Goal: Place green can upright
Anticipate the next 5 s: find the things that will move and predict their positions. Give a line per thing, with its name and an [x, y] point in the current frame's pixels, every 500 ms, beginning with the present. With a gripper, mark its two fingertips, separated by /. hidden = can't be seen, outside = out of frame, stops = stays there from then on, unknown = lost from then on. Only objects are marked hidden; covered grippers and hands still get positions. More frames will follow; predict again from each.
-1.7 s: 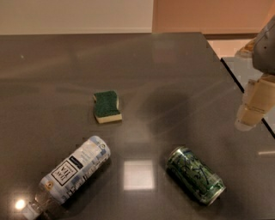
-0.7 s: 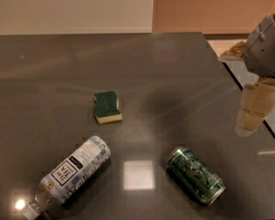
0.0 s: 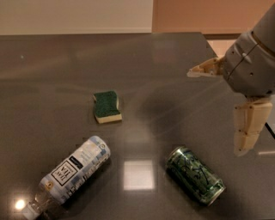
robot gripper: [187, 75]/[238, 155] [173, 94]/[244, 166] [158, 113]/[250, 177] [157, 129]/[253, 172] [153, 134]/[251, 166] [150, 138]/[248, 163] [148, 149]/[246, 163] [148, 162]/[245, 166] [153, 179]/[245, 169] [158, 191]/[243, 170] [161, 194]/[241, 169]

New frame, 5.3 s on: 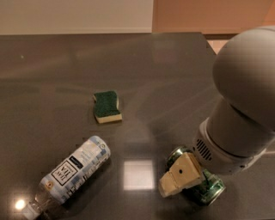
green soda can: [195, 175] [195, 175] [195, 176] [189, 176] [186, 174] [182, 169] [178, 162] [177, 156] [175, 150] [175, 146] [177, 139]
robot gripper: [162, 196]/[239, 169] [166, 205]/[234, 174] [172, 215]/[231, 180] [186, 210]/[212, 193] [184, 208]/[210, 191] [174, 197]/[206, 183] [163, 186]/[202, 180] [155, 172]/[196, 177] [147, 158]/[189, 174] [146, 151]/[186, 171] [150, 140]/[185, 165]

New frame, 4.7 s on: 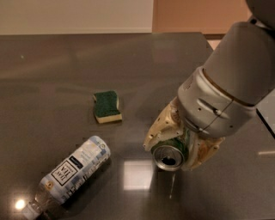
green soda can: [174, 144] [178, 136] [181, 130] [181, 125] [178, 117] [177, 112] [178, 113] [181, 117] [185, 121] [190, 122] [192, 120]
robot gripper: [145, 149]/[185, 169] [152, 136]/[185, 163] [156, 126]/[183, 156] [158, 116]/[179, 148] [158, 105]/[175, 135] [158, 96]/[171, 126] [162, 95]/[169, 126] [168, 96]/[170, 128] [175, 99]/[173, 131] [182, 99]/[176, 131] [185, 96]/[178, 128]

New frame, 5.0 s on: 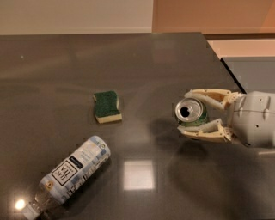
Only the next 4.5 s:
green soda can: [192, 120] [190, 117] [190, 117] [188, 118] [185, 120] [182, 122] [180, 125] [178, 127] stops
robot gripper: [185, 96]/[178, 128] [183, 93]/[176, 125] [183, 91]/[176, 121] [184, 91]/[175, 119] [183, 94]/[173, 120] [181, 96]/[171, 122] [179, 100]/[169, 124] [177, 103]/[167, 127] stops

